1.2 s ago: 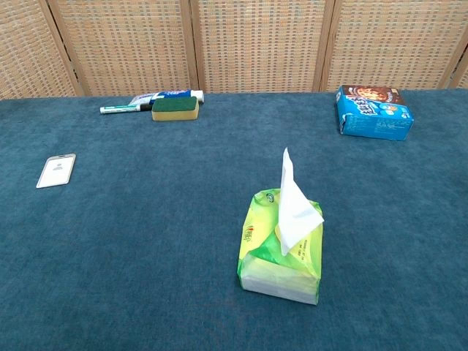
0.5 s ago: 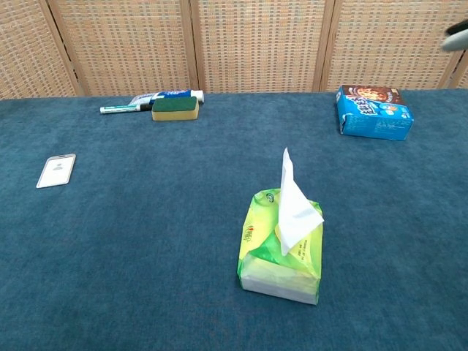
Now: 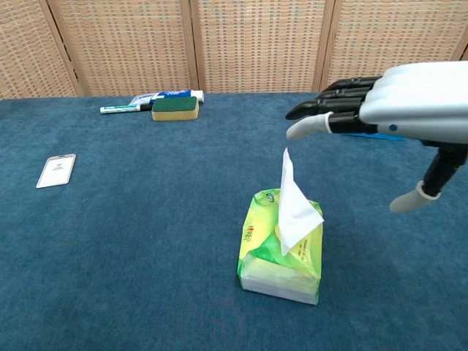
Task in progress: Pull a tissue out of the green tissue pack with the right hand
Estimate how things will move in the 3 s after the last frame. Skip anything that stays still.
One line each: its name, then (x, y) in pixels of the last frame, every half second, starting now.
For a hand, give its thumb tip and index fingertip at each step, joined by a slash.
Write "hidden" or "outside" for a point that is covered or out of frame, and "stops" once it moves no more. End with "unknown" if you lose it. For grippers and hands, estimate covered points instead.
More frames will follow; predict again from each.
white tissue: (295, 212) (299, 216) (294, 189) (269, 92) (265, 95) (268, 152) (266, 169)
right robot hand: (391, 208)/(288, 135) (334, 211)/(272, 177) (307, 159)/(294, 155) outside (287, 106)/(282, 100) (301, 133)/(269, 85) outside

